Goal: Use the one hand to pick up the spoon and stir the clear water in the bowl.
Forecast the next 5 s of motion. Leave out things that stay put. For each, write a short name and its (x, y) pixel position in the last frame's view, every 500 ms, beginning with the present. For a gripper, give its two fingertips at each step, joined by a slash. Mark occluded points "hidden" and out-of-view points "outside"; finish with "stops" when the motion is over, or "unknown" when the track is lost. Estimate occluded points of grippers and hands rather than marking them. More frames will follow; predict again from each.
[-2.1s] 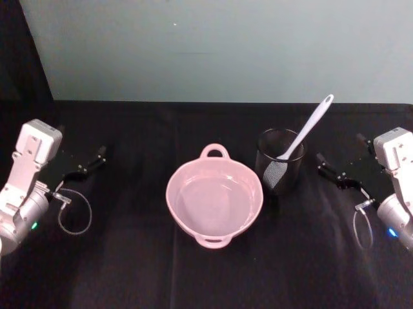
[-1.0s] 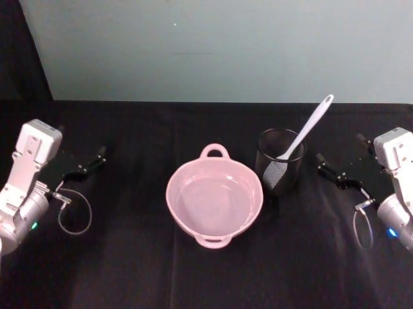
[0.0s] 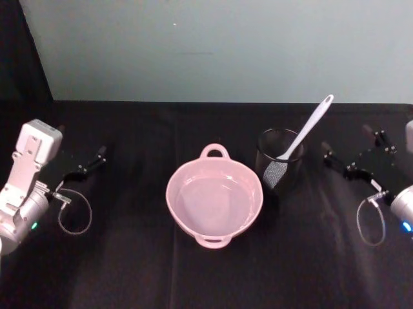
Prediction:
white silicone spatula spoon: (296, 144) (296, 144) (296, 144) (296, 144) (296, 144) (296, 144) (296, 143) (296, 135) (281, 134) (257, 141) (232, 147)
robot's right gripper: (324, 146)/(362, 129) (320, 125)/(354, 120) (308, 114)/(336, 121) (297, 108)/(325, 116) (296, 109)/(323, 116) (301, 109)/(317, 114) (308, 112)/(312, 113) (309, 109)/(312, 110) (309, 67)/(314, 66) (293, 32)/(299, 30) (226, 104)/(231, 100)

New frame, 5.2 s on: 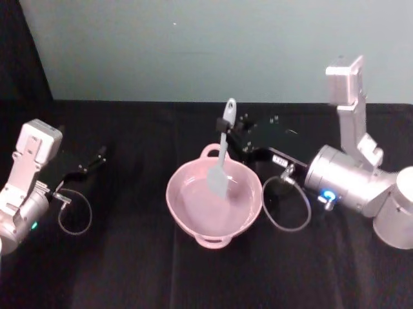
white silicone spatula spoon: (223, 150) (221, 171) (207, 183) (197, 165) (214, 157) (223, 165) (208, 178) (193, 169) (210, 170) (227, 170) (229, 163)
robot's right gripper: (219, 124)/(223, 120) (216, 145)/(220, 141) (203, 162)/(207, 158) (189, 143)/(193, 139) (209, 120)/(213, 117) (222, 145)/(226, 141) (199, 159)/(203, 154) (185, 138)/(189, 134) (214, 119)/(219, 116) (228, 140)/(232, 136) (206, 157)/(210, 154)

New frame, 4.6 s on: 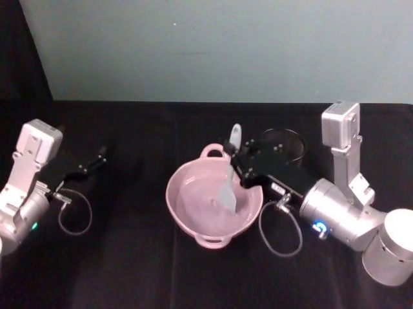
white silicone spatula spoon: (230, 170) (229, 161) (228, 153) (226, 144) (217, 150) (207, 155) (197, 160) (209, 165) (221, 170) (218, 171) (204, 167)
robot's right gripper: (225, 147)/(229, 143) (200, 157)/(204, 153) (192, 133)/(197, 130) (220, 115)/(225, 112) (231, 138)/(236, 135) (206, 150)/(210, 147) (192, 132)/(196, 129) (214, 119)/(219, 116) (226, 139)/(231, 136) (203, 156)/(207, 153) (182, 145)/(186, 141)

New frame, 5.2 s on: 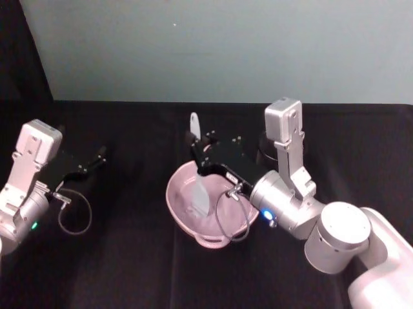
white silicone spatula spoon: (198, 166) (223, 161) (232, 173) (216, 183) (197, 175) (212, 171) (226, 167) (228, 166) (241, 146) (274, 115) (310, 86)
robot's right gripper: (187, 137)/(191, 134) (213, 127)/(218, 125) (222, 142)/(227, 139) (208, 153)/(212, 150) (189, 145)/(193, 143) (206, 123)/(210, 120) (228, 129)/(233, 127) (220, 139)/(225, 136) (240, 110)/(246, 109) (288, 69)/(293, 69) (327, 47)/(332, 48)

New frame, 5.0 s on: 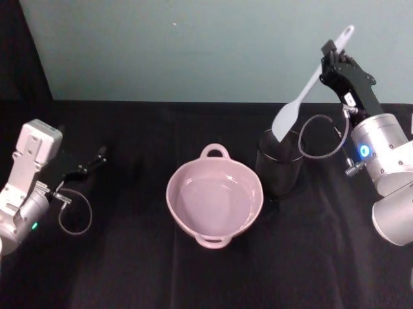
white silicone spatula spoon: (310, 86) (307, 101) (304, 116) (302, 129) (299, 142) stops
robot's right gripper: (327, 47)/(332, 48) (329, 58)/(334, 60) (322, 78)/(326, 80) (319, 100)/(323, 102) (317, 107)/(321, 110) (315, 106)/(321, 110) (308, 102)/(328, 112) (314, 95)/(346, 107) (343, 102)/(382, 101) (368, 122)/(410, 115) (363, 127)/(404, 120)

